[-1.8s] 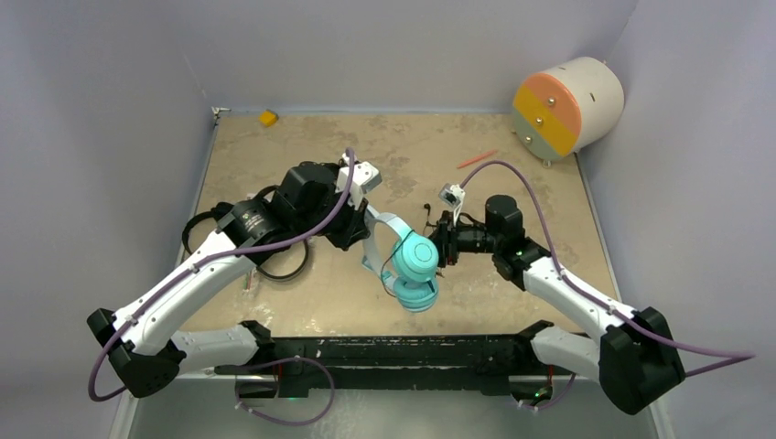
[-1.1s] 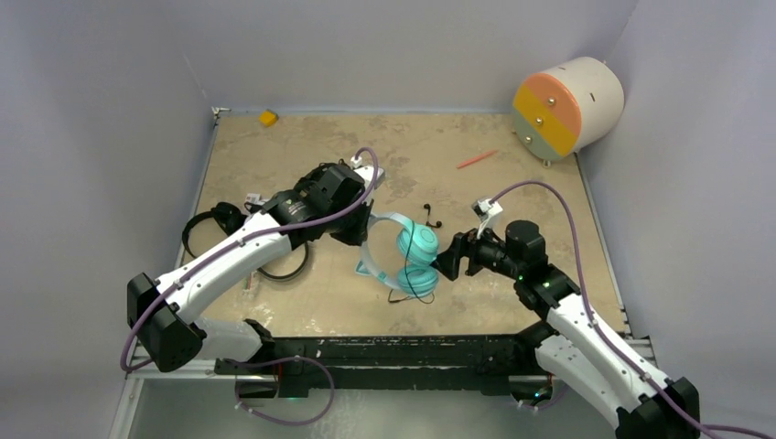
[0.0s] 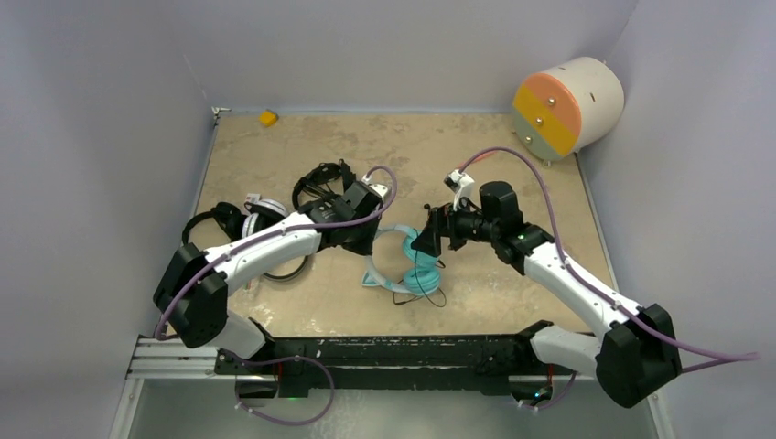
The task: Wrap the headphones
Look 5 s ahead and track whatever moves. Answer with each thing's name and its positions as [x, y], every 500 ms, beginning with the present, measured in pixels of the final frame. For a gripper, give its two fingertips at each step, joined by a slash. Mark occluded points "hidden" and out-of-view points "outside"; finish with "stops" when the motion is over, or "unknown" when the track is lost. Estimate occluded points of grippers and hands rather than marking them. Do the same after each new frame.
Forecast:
teal cat-ear headphones: [406, 264] [406, 267] [407, 267] [408, 268] [409, 268] [398, 264] [390, 253] [384, 236] [385, 227] [402, 247] [405, 251]
robot's left gripper: [369, 249]/[371, 250] [372, 251]/[374, 252] [365, 248]/[382, 253] [362, 258]/[380, 262] [367, 265]/[377, 266] [370, 262]/[372, 263] [342, 235]/[344, 235] [331, 221]/[334, 221] [343, 218]/[346, 218] [369, 229]/[371, 230] [380, 235]/[381, 236]
robot's right gripper: [412, 244]/[432, 232] [413, 250]/[428, 243] [414, 249]/[429, 243] [416, 247]/[427, 242] [418, 245]/[430, 239] [426, 246]/[446, 237] [447, 240]/[475, 233] [439, 250]/[465, 242] [434, 245]/[460, 237] [425, 243]/[442, 230] [415, 255]/[425, 232]

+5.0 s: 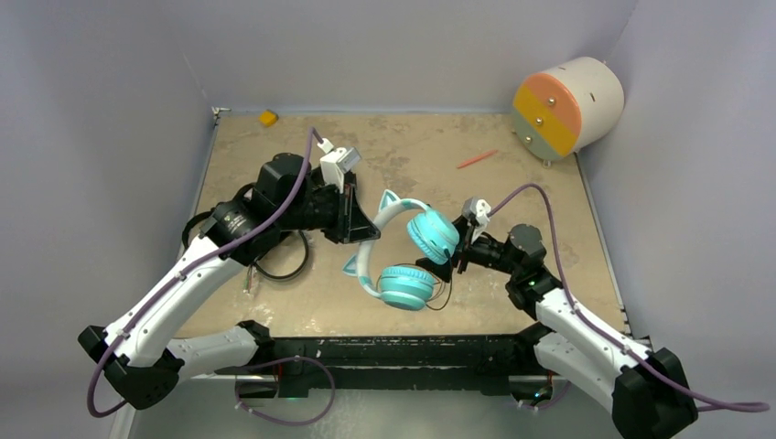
teal cat-ear headphones: [405, 251] [386, 212] [376, 193] [376, 195] [376, 203] [387, 235] [388, 248] [382, 245] [375, 242] [379, 225] [382, 183]
robot's left gripper: [378, 232]/[380, 233] [351, 187]/[353, 187] [352, 186]/[353, 186] [353, 188]/[354, 188] [356, 193]/[358, 193] [374, 228]/[375, 229] [359, 240]/[361, 241] [344, 235]/[346, 236] [325, 222]/[328, 222] [334, 219]/[337, 219] [332, 187]/[335, 187]
robot's right gripper: [416, 260]/[426, 235] [434, 250]/[456, 230] [428, 254]/[447, 231] [405, 253]/[415, 223] [397, 224]/[397, 224] [393, 214]/[393, 214] [403, 208]/[403, 208] [412, 220]/[412, 220] [403, 234]/[404, 233] [386, 254]/[387, 253] [391, 274]/[393, 273]

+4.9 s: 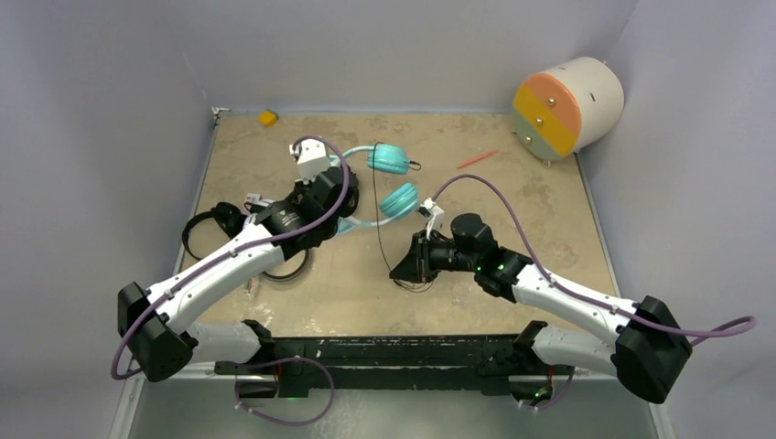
teal cat-ear headphones: [381, 186] [389, 165] [392, 169] [389, 163] [391, 151] [389, 169] [375, 240] [376, 258] [384, 256] [396, 251] [401, 241]
robot's left gripper: [332, 191]/[334, 190] [342, 167]/[345, 167] [343, 166]/[345, 166] [338, 161]/[341, 160] [338, 143]/[341, 143] [342, 156]/[345, 156] [336, 216]/[338, 217] [340, 241]/[342, 243] [344, 222]/[346, 223] [357, 222]/[359, 223] [359, 222]/[362, 223]
robot's right gripper: [390, 274]/[392, 273] [397, 278]/[408, 261] [391, 276]/[407, 249] [382, 282]/[398, 258] [388, 275]/[392, 271] [404, 249]/[404, 249] [417, 213]/[417, 213] [419, 197]/[419, 197] [416, 215]/[417, 214] [418, 222]/[418, 221] [409, 229]/[409, 229]

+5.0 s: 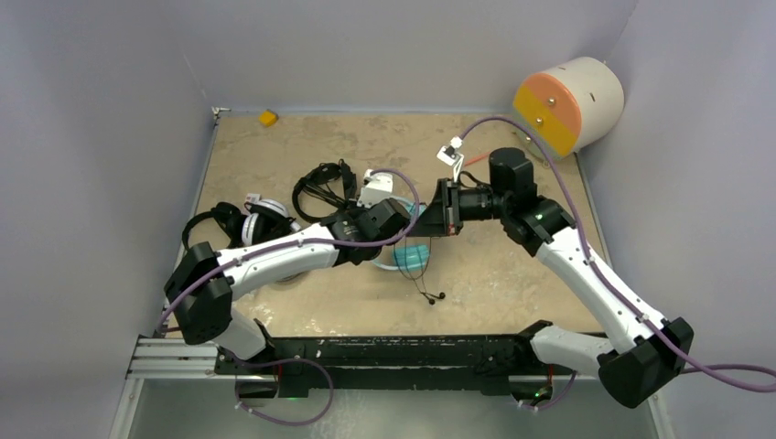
teal cat-ear headphones: [401, 240] [398, 217] [401, 194] [401, 189] [401, 183] [401, 177] [399, 169] [395, 160] [385, 175] [379, 225] [383, 233]
robot's left gripper: [359, 221]/[362, 222] [354, 214]/[356, 214] [352, 194]/[355, 194] [353, 187]/[356, 187] [352, 177]/[354, 177] [355, 183]/[357, 182] [349, 178]/[351, 177] [353, 167]/[355, 166] [349, 167]/[351, 166] [349, 218]/[351, 219] [359, 226]/[360, 228]
robot's right gripper: [406, 232]/[407, 232] [420, 240]/[430, 236] [416, 262]/[434, 240] [404, 252]/[412, 235] [411, 244]/[411, 244] [394, 267]/[394, 267] [396, 291]/[396, 291] [404, 296]/[404, 296] [421, 264]/[421, 264] [421, 244]/[421, 244] [419, 246]/[419, 246]

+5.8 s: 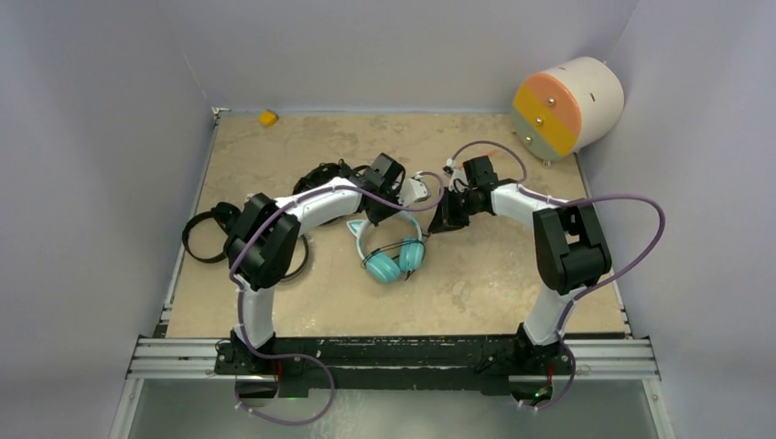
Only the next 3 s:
robot's left gripper: [381, 215]/[382, 219] [378, 190]/[395, 214] [343, 185]/[376, 201] [289, 216]/[325, 213] [251, 210]/[288, 203] [251, 192]/[287, 190] [255, 192]/[290, 191]
robot's right gripper: [429, 230]/[431, 230] [450, 217]/[453, 216] [470, 219]/[500, 219] [485, 221]/[520, 221] [500, 214]/[532, 216] stops

